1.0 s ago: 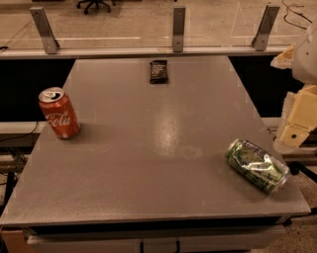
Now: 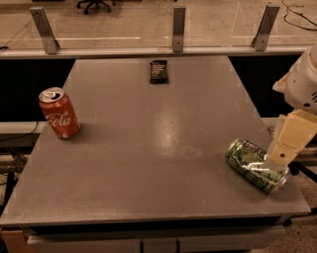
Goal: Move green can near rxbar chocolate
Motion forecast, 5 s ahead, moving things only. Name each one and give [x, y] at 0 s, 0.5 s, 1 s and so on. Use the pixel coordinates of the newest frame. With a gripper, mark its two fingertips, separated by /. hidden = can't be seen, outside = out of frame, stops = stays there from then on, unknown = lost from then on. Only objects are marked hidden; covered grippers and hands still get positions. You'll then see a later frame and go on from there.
green can: [257, 166] [257, 166] [257, 166] [257, 164] [256, 150] [259, 126] [262, 114] [252, 105] [228, 87] [206, 77] [188, 73]
robot gripper: [273, 166]/[274, 88] [263, 175]/[268, 108] [253, 185]/[261, 128] [247, 186]/[255, 147] [248, 168]/[255, 141] [253, 144]/[259, 118] [256, 131]/[262, 105] [246, 122]/[252, 97] [222, 103]/[227, 81] [200, 91]/[206, 72] [183, 85]/[188, 68]

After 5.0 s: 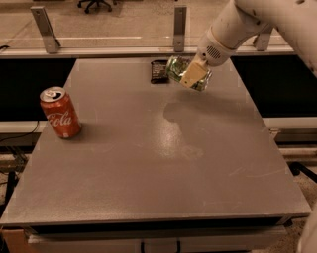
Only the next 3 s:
green can: [188, 73] [180, 77] [176, 82] [174, 84] stops
robot gripper: [183, 85]/[188, 68] [175, 89]/[180, 72] [171, 92]/[176, 77] [170, 96]/[175, 77] [170, 101]/[176, 72] [190, 98]/[199, 67] [221, 94]/[236, 58]

